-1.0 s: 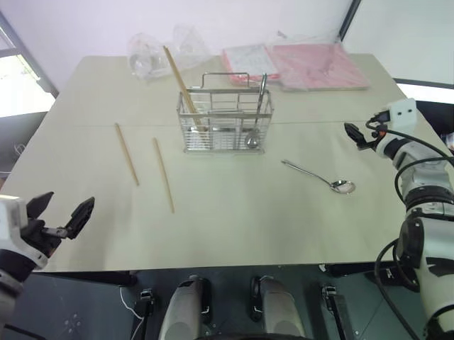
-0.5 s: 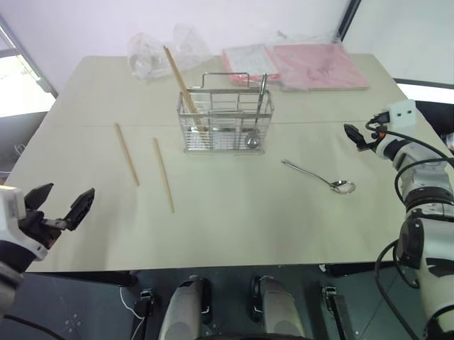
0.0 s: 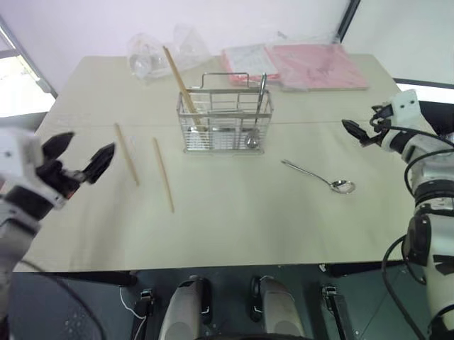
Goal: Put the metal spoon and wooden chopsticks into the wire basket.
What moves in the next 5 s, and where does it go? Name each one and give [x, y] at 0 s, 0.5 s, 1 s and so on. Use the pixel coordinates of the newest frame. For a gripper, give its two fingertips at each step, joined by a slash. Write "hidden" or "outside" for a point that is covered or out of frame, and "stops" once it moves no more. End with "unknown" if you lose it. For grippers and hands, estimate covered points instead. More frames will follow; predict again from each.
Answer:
metal spoon: [320, 177] [320, 177] [320, 177] [327, 137] [335, 87] [267, 53] [245, 66] [256, 105] [261, 115] [265, 115] [265, 115]
left gripper: [75, 132]/[115, 143] [210, 134]/[232, 166] [221, 130]/[243, 163] [215, 120]/[237, 151] [207, 108]/[231, 138] [207, 95]/[232, 125] [198, 85]/[226, 115] [183, 75]/[215, 101] [137, 90]/[169, 100] [99, 133]/[125, 130] [110, 144]/[128, 141]
right gripper: [342, 120]/[372, 108] [324, 165]/[332, 142] [317, 186]/[323, 165] [322, 144]/[328, 131] [332, 92]/[335, 88] [263, 57]/[268, 54] [241, 65]/[248, 63] [248, 62]/[269, 60] [271, 87]/[285, 77] [281, 152]/[282, 122] [283, 153]/[288, 124]

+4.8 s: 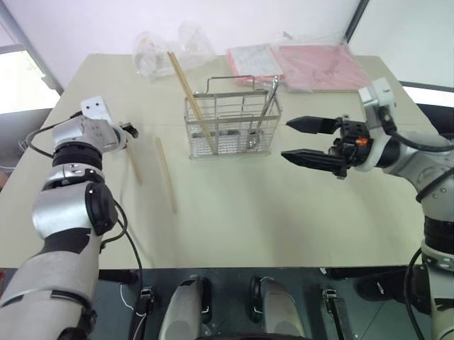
metal spoon: [265, 115] [265, 115] [265, 115] [265, 115] [265, 115] [265, 115] [267, 115] [270, 115] stops
wooden chopstick: [127, 154] [127, 154] [109, 46] [149, 47] [190, 48] [201, 80] [204, 91] [207, 91] [207, 90] [209, 88] [211, 88]
wooden chopstick: [168, 174] [168, 174] [168, 174] [168, 174] [168, 174] [168, 174] [170, 174] [173, 174] [154, 151] [149, 55] [196, 42]
left gripper: [106, 144]/[131, 140] [115, 145]/[125, 144] [82, 13]/[89, 11] [134, 28]/[140, 27] [185, 44]/[190, 44] [180, 31]/[213, 33] [126, 91]/[160, 88] [145, 144]/[167, 141] [138, 132]/[150, 130] outside [202, 16]/[209, 15]
right gripper: [281, 153]/[285, 123] [285, 152]/[293, 125] [289, 147]/[299, 123] [295, 139]/[306, 116] [300, 131]/[313, 110] [302, 127]/[315, 109] [295, 130]/[309, 112] [291, 139]/[304, 117] [291, 140]/[305, 119] [292, 138]/[305, 118] [297, 136]/[309, 117]

